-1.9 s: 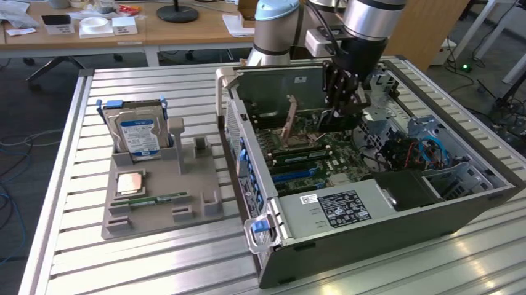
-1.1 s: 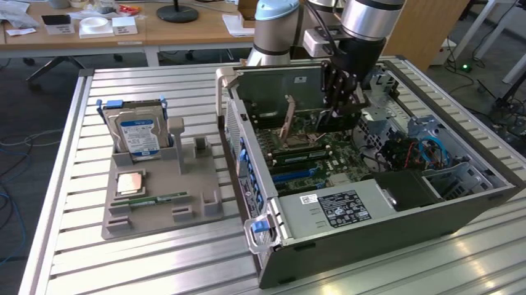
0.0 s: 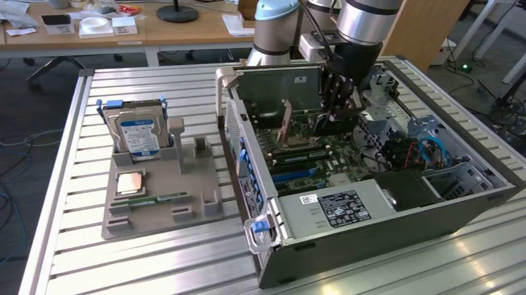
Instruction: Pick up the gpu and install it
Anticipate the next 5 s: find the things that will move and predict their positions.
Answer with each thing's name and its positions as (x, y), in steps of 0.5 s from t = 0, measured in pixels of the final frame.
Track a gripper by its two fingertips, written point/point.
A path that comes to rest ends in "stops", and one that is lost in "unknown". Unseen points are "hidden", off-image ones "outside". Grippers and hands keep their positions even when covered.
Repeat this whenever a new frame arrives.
graphics card with metal bracket: (316, 122) (316, 126) (316, 129) (315, 131) (315, 132) (314, 134) stops
gripper: (324, 121)/(328, 127) (325, 124)/(328, 130) (324, 127)/(328, 133) (324, 130)/(327, 136) (323, 130)/(327, 136) (323, 131)/(326, 138) stops

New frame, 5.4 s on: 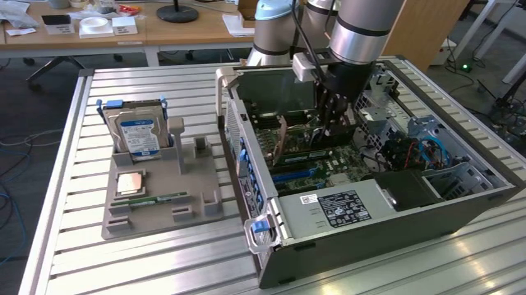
graphics card with metal bracket: (312, 137) (312, 137) (312, 138) (311, 138) (311, 138) (310, 140) (309, 141) (308, 142) (308, 144) (307, 146) (305, 148)
gripper: (321, 134)/(324, 140) (320, 135)/(323, 141) (320, 135)/(323, 141) (320, 136)/(323, 142) (319, 136)/(322, 142) (318, 137)/(322, 143) (317, 138)/(320, 144) (316, 139)/(319, 145) (316, 140)/(320, 147) (316, 142)/(319, 149) (314, 145)/(317, 151)

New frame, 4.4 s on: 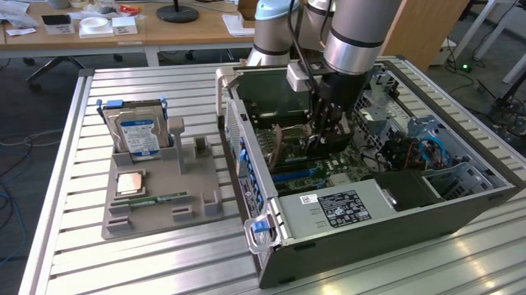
graphics card with metal bracket: (307, 145) (305, 148) (303, 150) (302, 152) (300, 153) (299, 154) (297, 155) (296, 156) stops
gripper: (316, 142)/(319, 148) (314, 144)/(318, 151) (312, 146)/(315, 152) (311, 148)/(314, 154) (309, 149)/(312, 155) (308, 151)/(311, 157) (306, 152)/(309, 158) (305, 154)/(307, 160) stops

